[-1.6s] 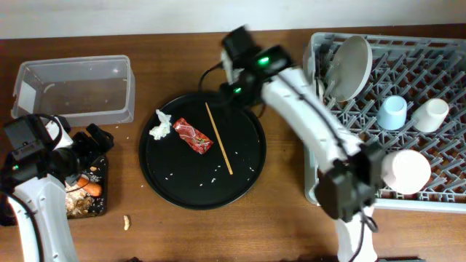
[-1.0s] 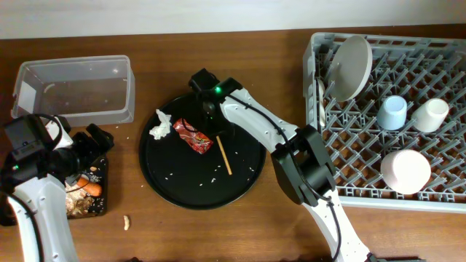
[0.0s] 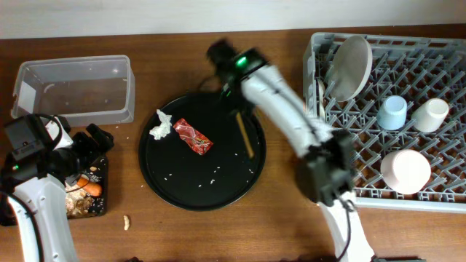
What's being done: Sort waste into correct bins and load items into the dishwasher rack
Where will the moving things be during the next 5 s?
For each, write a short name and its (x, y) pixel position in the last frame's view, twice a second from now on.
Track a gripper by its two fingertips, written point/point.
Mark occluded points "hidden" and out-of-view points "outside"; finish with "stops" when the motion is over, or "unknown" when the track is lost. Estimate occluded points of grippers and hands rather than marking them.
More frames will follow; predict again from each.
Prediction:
wooden chopstick: (241, 122) (273, 114) (305, 107) (324, 103) stops
robot's left gripper: (86, 162)/(111, 137) (86, 162)/(111, 136) (86, 162)/(111, 137) (86, 162)/(111, 137) (86, 162)/(111, 137) (86, 162)/(111, 137) (86, 162)/(111, 137) (148, 178)/(173, 159) (176, 150)/(209, 141) (177, 144)/(207, 131) (189, 145)/(203, 137)
robot's right gripper: (238, 106)/(238, 106) (323, 68)/(323, 68) (312, 82)/(332, 83) (280, 78)/(300, 77) (185, 144)/(215, 126) (262, 51)/(300, 51) (296, 43)/(333, 48) stops

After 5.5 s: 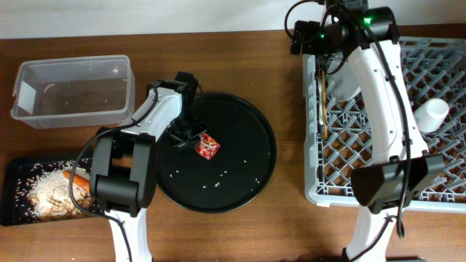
red snack wrapper: (202, 141) (205, 142) (205, 142) (205, 140) (206, 134) (206, 128) (160, 100) (92, 79) (89, 87) hidden (103, 95)
robot's left gripper: (196, 147)/(196, 147) (194, 135)/(196, 134) (191, 151)/(205, 145) (196, 147)/(206, 142) (200, 145)/(203, 144) (201, 143)/(201, 143) (182, 109)/(182, 109) (70, 78)/(70, 78) (75, 93)/(85, 73) (156, 83)/(180, 77) (170, 108)/(195, 108)

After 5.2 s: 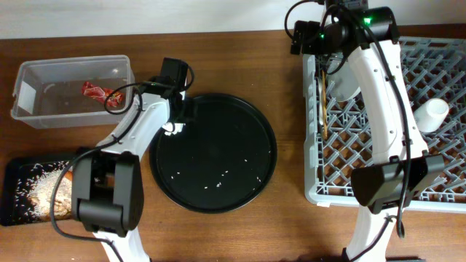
crumpled white tissue: (175, 122) (175, 122) (175, 122) hidden (84, 98) hidden (76, 99) stops
robot's left gripper: (166, 114)/(191, 114) (168, 117)/(185, 117) (177, 115)/(177, 115) (149, 79)/(149, 79) (71, 74)/(78, 68) (66, 114)/(96, 90) (63, 180)/(94, 144) (67, 194)/(99, 158) (106, 161)/(140, 142) (130, 164)/(164, 161) (122, 168)/(157, 164)

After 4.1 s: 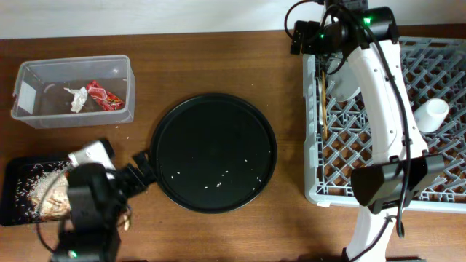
robot's left gripper: (113, 166)/(147, 150) (130, 163)/(164, 161) (121, 168)/(156, 164) stops
robot's right gripper: (296, 43)/(333, 48) (296, 43)/(333, 48) (296, 43)/(333, 48) (296, 43)/(333, 48) (296, 43)/(333, 48) (304, 32)/(343, 38) (347, 30)/(398, 37) (356, 111)/(400, 117) (342, 149)/(379, 151) (338, 150)/(374, 153) (327, 159)/(365, 157)

